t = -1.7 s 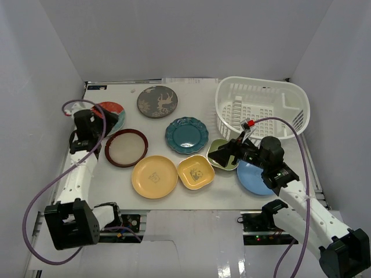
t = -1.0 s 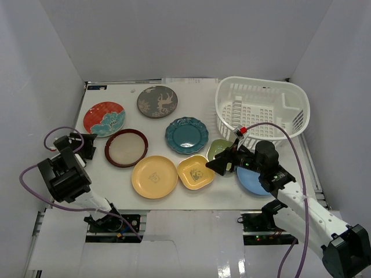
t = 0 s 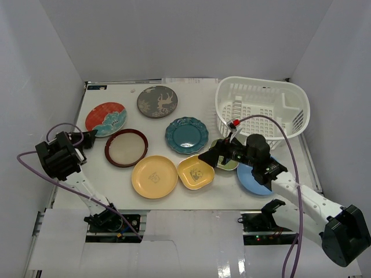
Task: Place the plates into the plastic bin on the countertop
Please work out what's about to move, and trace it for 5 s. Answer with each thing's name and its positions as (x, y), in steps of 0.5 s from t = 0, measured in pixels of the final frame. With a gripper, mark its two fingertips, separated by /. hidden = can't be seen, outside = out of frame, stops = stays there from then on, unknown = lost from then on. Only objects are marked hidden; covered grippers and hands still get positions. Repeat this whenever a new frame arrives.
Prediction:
red and teal floral plate: (106, 119) (139, 110) (168, 123) (174, 126) (183, 124) (246, 103) (253, 112) (254, 120) stops
grey reindeer plate: (157, 102) (157, 102) (157, 102) (157, 102) (157, 102) (157, 102) (157, 102) (157, 102) (160, 101) (161, 101) (165, 108)
robot's left gripper: (96, 130)/(96, 130) (122, 109)/(122, 109) (151, 128)/(151, 128) (155, 128)/(155, 128) (157, 125)/(161, 119) (143, 103)/(150, 95) (130, 113)/(137, 103) (135, 111)/(141, 103) (145, 108)/(145, 108) (137, 111)/(137, 111) (147, 120)/(147, 120)
robot's right gripper: (198, 156)/(208, 150) (192, 132)/(203, 127) (188, 122)/(201, 119) (190, 125)/(203, 123) (199, 121)/(200, 121) (264, 103)/(265, 103) (270, 118)/(271, 119) (267, 108)/(280, 118) (255, 108)/(270, 115) (208, 127)/(222, 124) (189, 116)/(203, 113)

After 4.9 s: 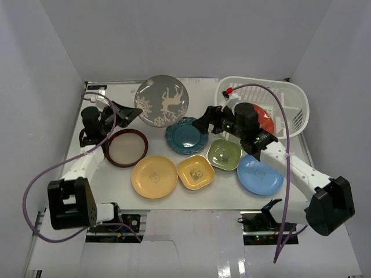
grey reindeer plate: (162, 101) (171, 122) (187, 116) (233, 106) (253, 111) (256, 119) stops
maroon-rimmed beige plate: (126, 148) (126, 148) (126, 148) (126, 148) (126, 148) (126, 148) (126, 148) (126, 148) (128, 145) (130, 141) (138, 138)
robot's left gripper: (141, 110)/(141, 110) (150, 126)/(150, 126) (150, 128)/(153, 125) (135, 134)/(146, 126) (111, 153)/(124, 140) (110, 167)/(121, 152) (112, 173)/(121, 159) (114, 165)/(120, 152) (115, 161)/(118, 153) (117, 157)/(118, 155) (119, 146)/(119, 145)
robot's right gripper: (193, 123)/(206, 120) (189, 117)/(200, 116) (197, 115)/(197, 115) (269, 95)/(269, 95) (271, 120)/(271, 120) (270, 114)/(280, 123) (267, 114)/(283, 122) (264, 120)/(281, 126) (248, 103)/(267, 106) (201, 139)/(216, 136) (177, 144)/(189, 140)

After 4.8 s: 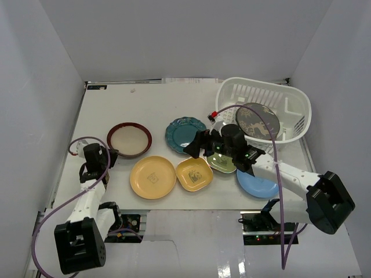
maroon-rimmed beige plate: (129, 140) (150, 135) (163, 133) (183, 130) (257, 109) (260, 118) (262, 122) stops
teal scalloped plate: (187, 136) (187, 136) (187, 136) (187, 136) (187, 136) (187, 136) (187, 136) (187, 136) (183, 132) (173, 126) (178, 119)
robot's left gripper: (116, 151)/(117, 150) (131, 137)/(132, 137) (142, 136)/(143, 136) (146, 134)/(150, 130) (154, 133)/(160, 125) (157, 133)/(167, 126) (161, 136)/(171, 130) (167, 135)/(172, 132) (170, 129)/(170, 129) (153, 121)/(153, 121) (159, 117)/(159, 117)
robot's right gripper: (184, 149)/(196, 145) (171, 133)/(184, 130) (180, 131)/(187, 131) (199, 125)/(200, 126) (276, 113)/(277, 115) (274, 117)/(280, 125) (277, 108)/(292, 119) (256, 110)/(273, 118) (208, 131)/(224, 130) (190, 132)/(206, 127) (204, 119)/(218, 118)

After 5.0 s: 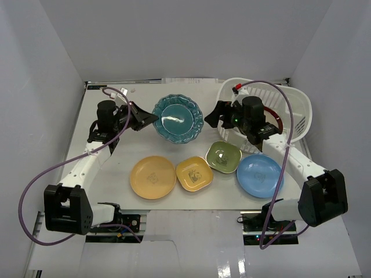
teal scalloped plate: (178, 119) (183, 121) (233, 102) (258, 109) (260, 118) (264, 123) stops
round yellow plate: (153, 177) (153, 177) (153, 177) (153, 177) (153, 177) (153, 177) (153, 176) (152, 156) (164, 135) (169, 140) (169, 140)
round blue plate: (260, 176) (260, 176) (260, 176) (260, 176) (260, 176) (260, 178) (260, 178) (260, 178) (260, 178) (260, 181) (240, 147)
robot's left gripper: (158, 117)/(158, 117) (164, 119)/(164, 119) (158, 128)/(164, 125) (128, 148)/(142, 141) (120, 166)/(133, 155) (122, 174)/(135, 164) (129, 175)/(135, 171) (133, 167)/(133, 167) (142, 142)/(142, 142) (146, 144)/(146, 144) (145, 143)/(145, 143)
robot's right gripper: (204, 119)/(218, 118) (198, 127)/(202, 126) (233, 112)/(234, 112) (269, 123)/(270, 124) (268, 117)/(279, 128) (268, 107)/(284, 117) (223, 147)/(238, 145) (226, 176)/(243, 177) (235, 182)/(246, 182) (239, 178)/(239, 178) (229, 150)/(229, 150)

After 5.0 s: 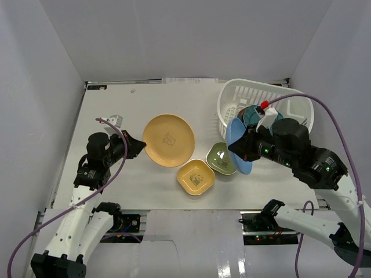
round yellow plate: (169, 140) (171, 140) (202, 120) (239, 107) (264, 105) (270, 110) (267, 103) (267, 112) (268, 120) stops
round blue plate: (239, 146) (267, 117) (266, 121) stops
robot's left gripper: (145, 143)/(145, 143) (148, 143)/(148, 143) (174, 120)/(174, 120) (216, 103)/(216, 103) (241, 106)/(241, 106) (245, 109)/(245, 109) (243, 102)/(244, 102) (242, 102)/(250, 102) (195, 102)/(205, 102) (164, 171)/(176, 170) (170, 176)/(181, 174)
robot's right gripper: (229, 146)/(229, 146) (252, 103)/(253, 103) (237, 111)/(255, 113) (274, 101)/(279, 102) (262, 121)/(267, 122) (255, 131)/(261, 131) (251, 133)/(259, 133) (249, 134)/(259, 134) (238, 154)/(247, 154) (232, 166)/(246, 167) (230, 167)/(241, 171)

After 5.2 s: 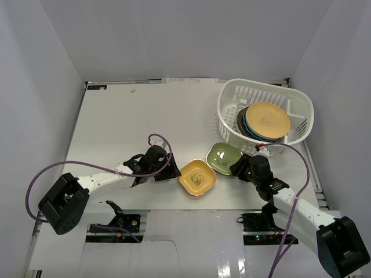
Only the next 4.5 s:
square green plate: (224, 159) (224, 151) (247, 110) (269, 110) (269, 115) (269, 115) (269, 115) hidden (271, 116) (271, 116)
square yellow plate: (197, 177) (186, 188) (188, 183) (200, 155) (219, 121) (254, 100) (271, 105) (271, 115) stops
robot's left gripper: (170, 176)/(180, 174) (172, 174)/(181, 173) (173, 176)/(178, 176) (174, 172)/(174, 172) (200, 123)/(200, 123) (238, 101)/(238, 101) (254, 107)/(254, 107) (249, 107)/(260, 106) (232, 81)/(251, 84) (151, 134)/(170, 139)
robot's right gripper: (231, 167)/(238, 169) (233, 165)/(233, 165) (263, 109)/(263, 110) (278, 125)/(281, 127) (270, 105)/(286, 114) (276, 104)/(276, 104) (260, 117)/(260, 117) (257, 118)/(258, 118) (261, 118)/(272, 117) (255, 135)/(272, 135)

